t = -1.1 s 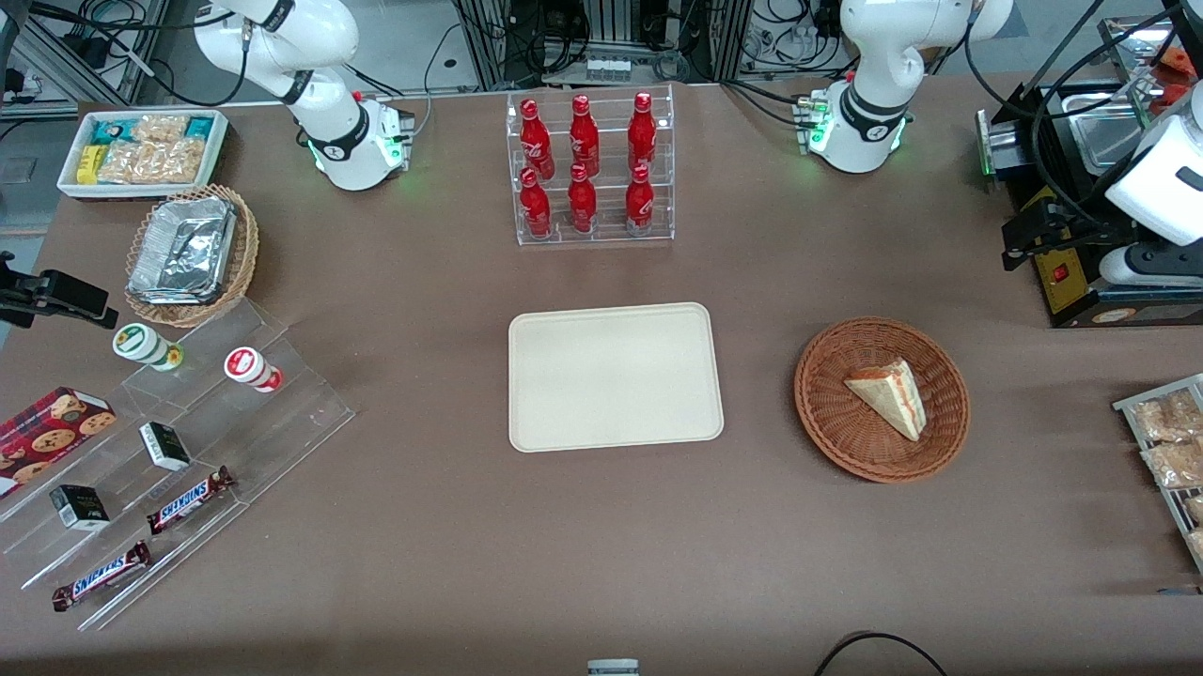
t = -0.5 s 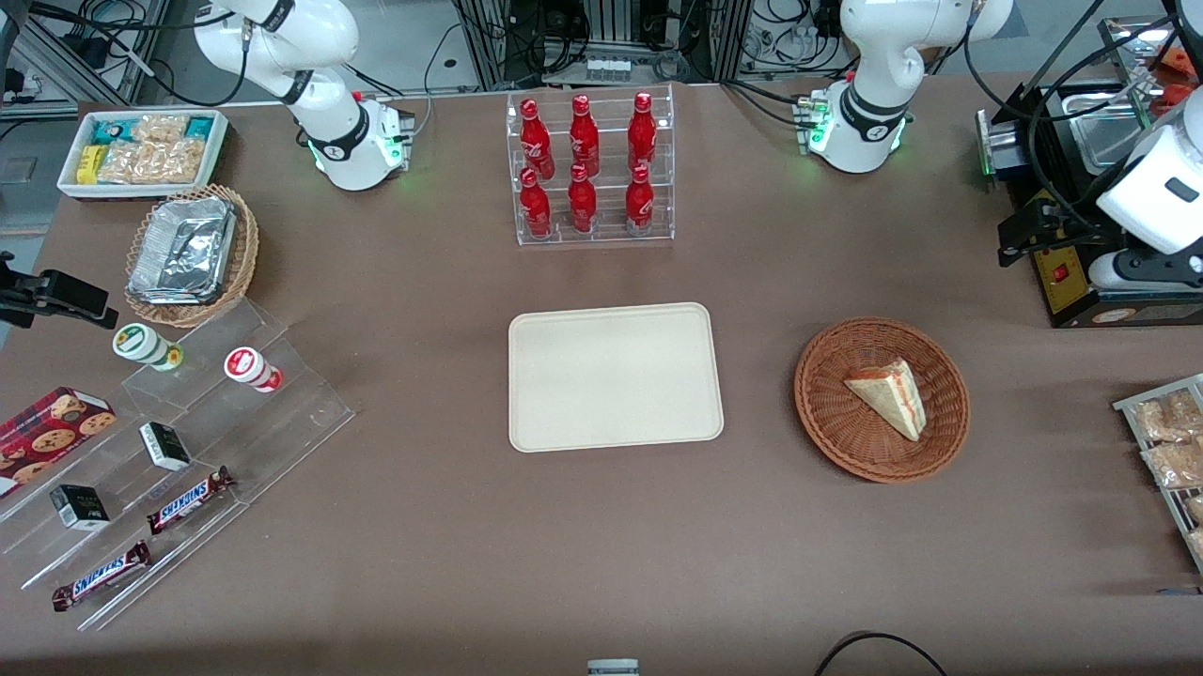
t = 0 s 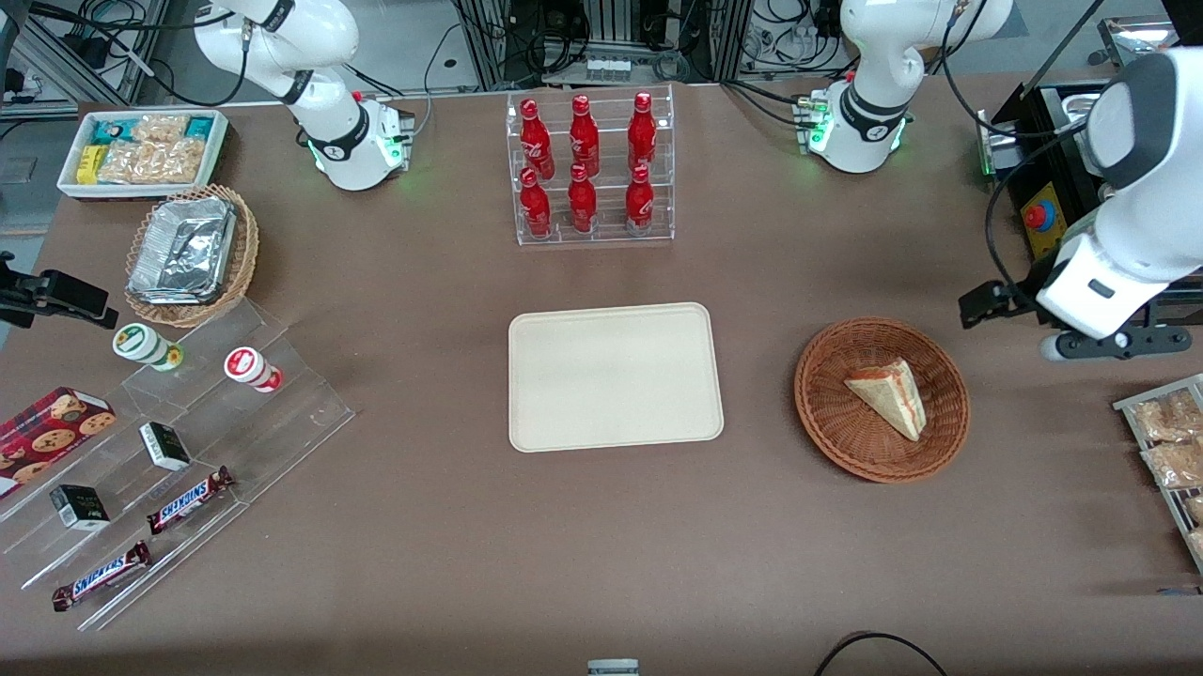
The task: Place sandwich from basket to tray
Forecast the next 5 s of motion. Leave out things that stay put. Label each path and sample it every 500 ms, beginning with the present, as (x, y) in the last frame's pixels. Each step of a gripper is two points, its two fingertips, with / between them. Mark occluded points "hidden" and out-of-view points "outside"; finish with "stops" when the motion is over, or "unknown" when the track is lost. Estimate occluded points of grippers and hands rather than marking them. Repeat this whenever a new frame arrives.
triangular sandwich: (891, 396) (891, 396) (891, 396) (891, 396) (892, 397) (898, 402) (888, 393) (774, 382) (656, 372) (614, 368) (608, 370)
gripper: (966, 323)/(1035, 318) (932, 366)/(978, 338) (910, 374)/(950, 343) (885, 385)/(924, 356) (883, 385)/(907, 367) (897, 387)/(906, 380) (895, 369)/(904, 364) (752, 345)/(762, 342) (654, 329)/(662, 328) (612, 332)/(621, 332) (606, 341)/(613, 341)

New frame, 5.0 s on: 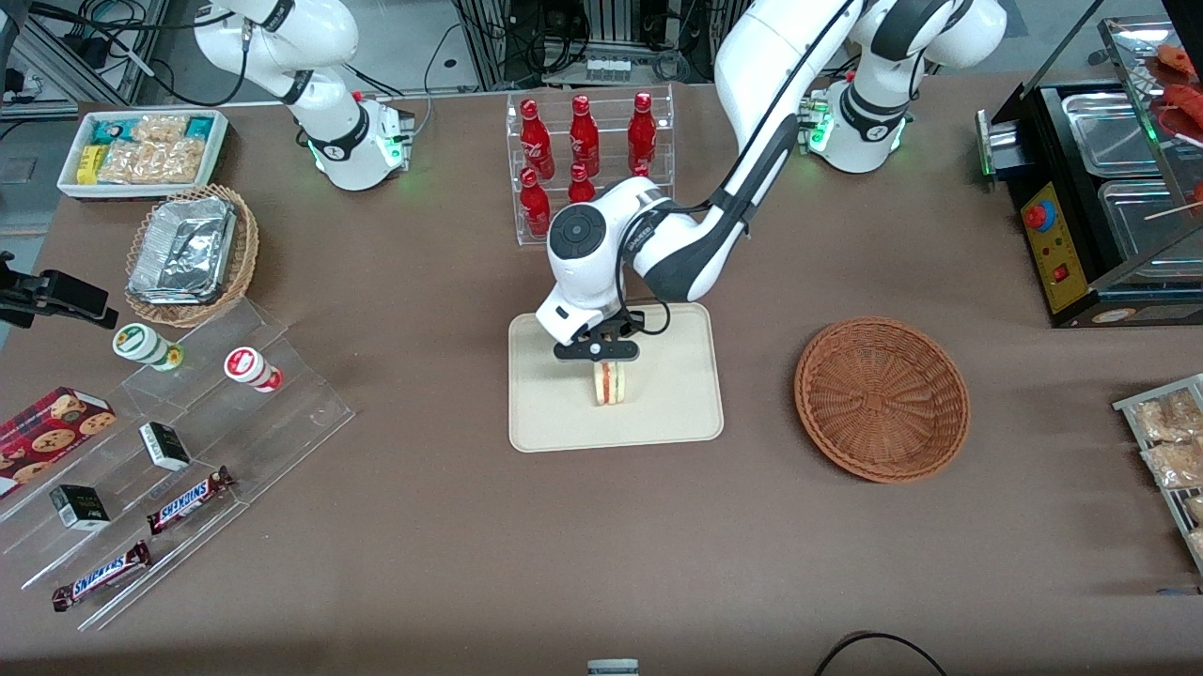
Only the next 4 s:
gripper: (605, 342)/(613, 341) (600, 340)/(610, 340) (575, 335)/(621, 334) (628, 343)/(691, 332) (760, 357)/(828, 341) (906, 318)/(981, 311) (953, 269)/(1028, 270) (1003, 281)/(1080, 279) (1033, 290)/(1111, 285)

